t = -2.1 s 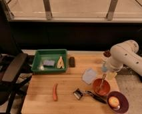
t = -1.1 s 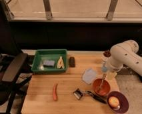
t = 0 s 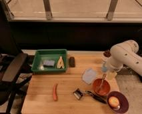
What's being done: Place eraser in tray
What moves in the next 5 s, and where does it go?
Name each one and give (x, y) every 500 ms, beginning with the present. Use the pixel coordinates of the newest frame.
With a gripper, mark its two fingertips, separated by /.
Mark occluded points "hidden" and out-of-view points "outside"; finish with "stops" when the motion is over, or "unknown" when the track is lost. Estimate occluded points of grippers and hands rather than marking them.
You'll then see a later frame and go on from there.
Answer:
robot's right gripper: (109, 80)/(106, 67) (105, 75)/(101, 63) (88, 69)/(85, 59) (80, 67)/(78, 58) (80, 67)/(80, 58) (76, 65)/(80, 59) (73, 64)/(80, 59) (73, 64)/(80, 58) (69, 64)/(77, 59) (68, 64)/(77, 59) (70, 64)/(78, 59)

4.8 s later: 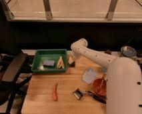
dark rectangular eraser: (72, 62) (72, 62) (72, 62) (74, 59) (75, 56) (73, 54) (67, 54) (54, 59) (48, 59) (48, 56) (47, 55)
robot's right gripper: (69, 64)/(78, 59) (69, 65)/(78, 61) (69, 68)/(76, 64) (73, 66)/(74, 65) (76, 63)/(76, 63) (78, 58)/(78, 57) (71, 59)/(71, 58) (60, 63)/(60, 62) (53, 62)/(53, 62) (53, 58)/(53, 58) (52, 58)/(52, 56)

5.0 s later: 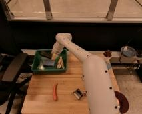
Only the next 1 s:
dark rectangular eraser: (47, 55) (47, 53) (50, 55)
robot's right gripper: (52, 58)/(52, 56) (53, 59)/(52, 51) (54, 56)/(55, 48)

